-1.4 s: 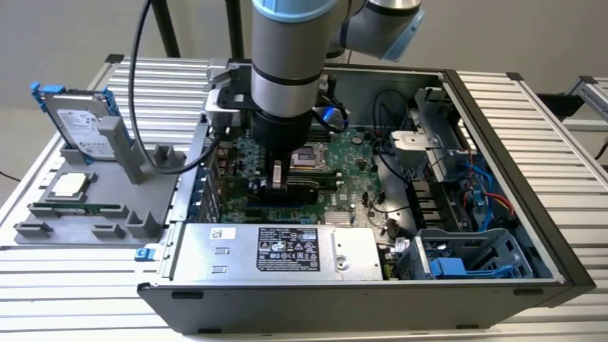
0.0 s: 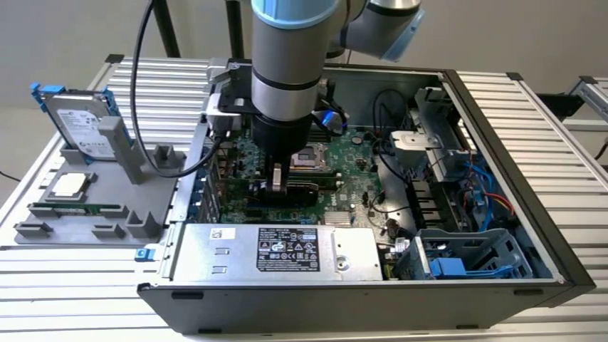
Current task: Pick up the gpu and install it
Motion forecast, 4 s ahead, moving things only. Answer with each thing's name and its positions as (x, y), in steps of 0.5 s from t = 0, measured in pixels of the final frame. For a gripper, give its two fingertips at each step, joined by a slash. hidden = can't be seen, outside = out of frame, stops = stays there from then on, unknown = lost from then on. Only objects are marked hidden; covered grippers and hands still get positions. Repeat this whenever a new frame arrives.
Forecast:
gripper: (272, 197)/(272, 197) (272, 197)/(272, 197) (273, 182)/(272, 208) (274, 172)/(272, 215) (274, 166)/(272, 210) (274, 151)/(272, 195) (273, 174)/(273, 174) stops

